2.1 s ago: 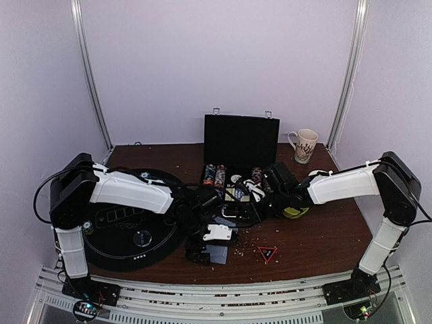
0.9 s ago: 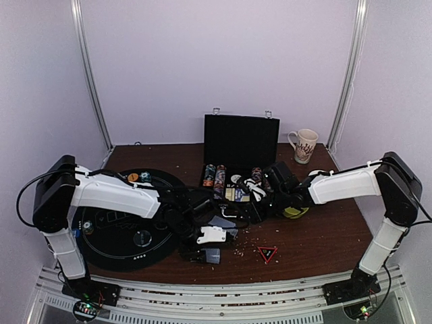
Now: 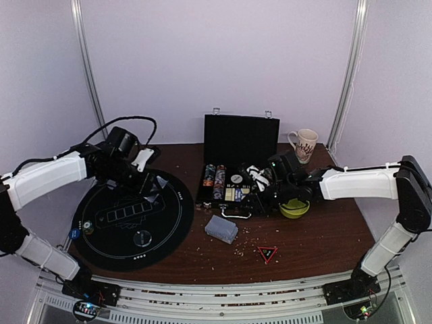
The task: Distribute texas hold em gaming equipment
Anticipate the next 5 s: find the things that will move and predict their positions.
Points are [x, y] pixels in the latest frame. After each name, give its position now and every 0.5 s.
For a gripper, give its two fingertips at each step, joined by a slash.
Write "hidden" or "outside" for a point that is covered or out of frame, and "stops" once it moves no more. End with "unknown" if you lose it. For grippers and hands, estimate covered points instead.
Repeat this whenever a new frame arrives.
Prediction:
blue-backed playing card: [154, 188] [106, 194] [86, 206] [83, 210] [84, 211] stops
left gripper: [152, 194]/[158, 187] [108, 192]/[112, 189] [85, 203]/[89, 201] [102, 200]/[107, 196] [130, 192]/[137, 187] [158, 185]/[168, 179] [186, 208]/[195, 201] [196, 219]/[205, 215] [203, 221]/[211, 218] [210, 224]/[217, 220] [212, 226]/[218, 223]
right gripper: [244, 209]/[241, 201] [243, 206]/[240, 200] [244, 206]/[241, 200] [243, 212]/[238, 206] [241, 220]/[234, 213] [240, 228]/[231, 220] [237, 245]/[229, 239] [236, 251]/[228, 244] [232, 249]/[224, 243] [229, 247]/[221, 241] [228, 247]/[221, 241]

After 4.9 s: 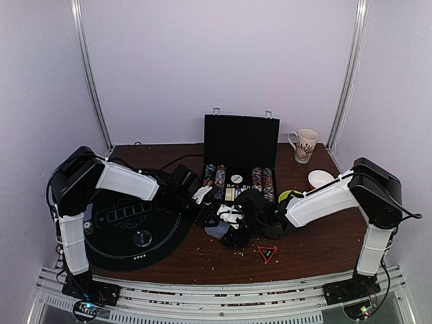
left gripper: [213, 226]/[219, 223] [210, 226]/[216, 223] [205, 226]/[210, 223] [203, 224]/[208, 221] [204, 223]/[211, 218] [206, 225]/[211, 221] [204, 221]/[211, 216] [202, 217]/[210, 211] [202, 219]/[210, 214] [202, 222]/[207, 218] [202, 226]/[206, 222]

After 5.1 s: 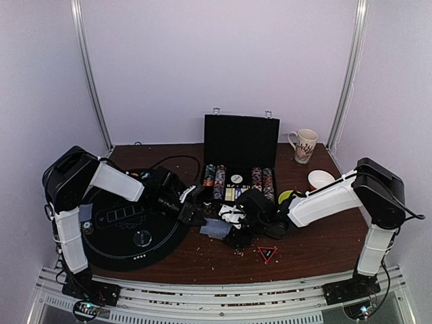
blue-backed playing card: [215, 228] [215, 228] [215, 228] [213, 225] [200, 207] [180, 178] [110, 162] [113, 174] [116, 178] stops
left gripper: [203, 226]/[207, 222] [202, 227]/[206, 223] [201, 226]/[205, 223] [200, 221]/[203, 218] [188, 204]/[190, 202] [167, 180]/[168, 177] [101, 168]/[102, 165] [106, 178]/[107, 175] [109, 181]/[111, 178] [106, 184]/[109, 179] [106, 181]/[112, 173]

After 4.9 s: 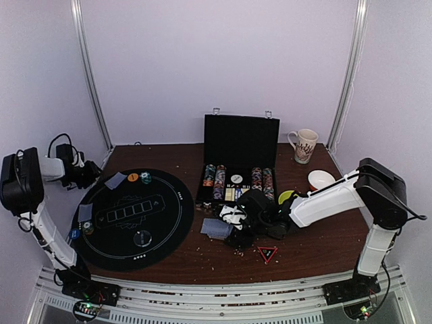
blue-backed playing card: [217, 227] [217, 227] [217, 227] [217, 227] [217, 227] [216, 225] [213, 209] [193, 191] [203, 208] [211, 214] [214, 198]
left gripper: [97, 179]/[102, 171] [160, 193]/[167, 185] [201, 230]/[206, 225] [206, 227]/[212, 223] [202, 225]/[206, 221] [202, 222]/[205, 219] [200, 207]/[203, 204] [181, 191]/[183, 188] [190, 206]/[193, 203] [198, 211]/[200, 209] [199, 197]/[201, 193]
right gripper: [232, 246]/[225, 240] [232, 246]/[225, 240] [232, 246]/[225, 240] [232, 246]/[225, 240] [232, 246]/[225, 240] [232, 246]/[225, 240] [232, 246]/[225, 240] [232, 246]/[225, 240] [238, 251]/[232, 244] [242, 240]/[237, 233] [244, 194]/[242, 189]

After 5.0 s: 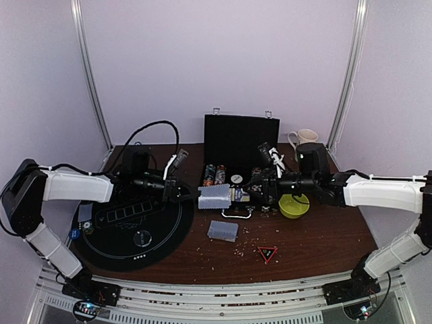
blue-backed playing card: [215, 196] [215, 194] [215, 195] [215, 197] [216, 217] [216, 223] [205, 204] [171, 200] [131, 204] [90, 209] [81, 207]
left gripper: [198, 196]/[200, 192] [199, 194]/[201, 191] [199, 195]/[201, 192] [199, 196]/[202, 194] [202, 214]/[204, 211] [204, 218]/[206, 215] [192, 200]/[193, 197] [159, 199]/[160, 197] [121, 207]/[122, 204] [83, 215]/[84, 212] [75, 214]/[76, 211]
right gripper: [244, 191]/[243, 186] [234, 198]/[234, 194] [232, 201]/[232, 197] [230, 204]/[230, 197] [231, 217]/[230, 212] [232, 226]/[231, 222] [231, 230]/[230, 226] [232, 227]/[230, 223] [234, 223]/[232, 219] [236, 219]/[233, 215] [236, 219]/[234, 214]

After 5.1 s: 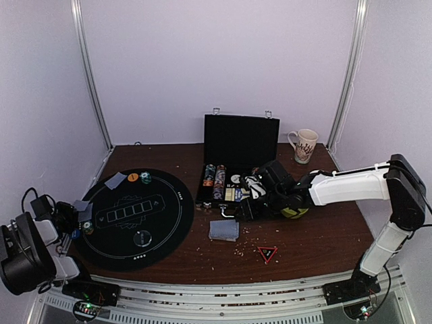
left gripper: [75, 213]/[76, 210] [76, 218]/[77, 215] [74, 220]/[75, 208] [107, 201]/[111, 189] [160, 172]/[166, 166] [178, 218]/[186, 213] [191, 222]/[198, 217] [198, 227]/[205, 222] [208, 228]/[214, 225] [207, 227]/[212, 223] [203, 223]/[208, 220]
right gripper: [236, 219]/[234, 214] [236, 218]/[234, 213] [236, 218]/[234, 213] [235, 225]/[230, 221] [233, 237]/[223, 232] [234, 244]/[225, 241] stops

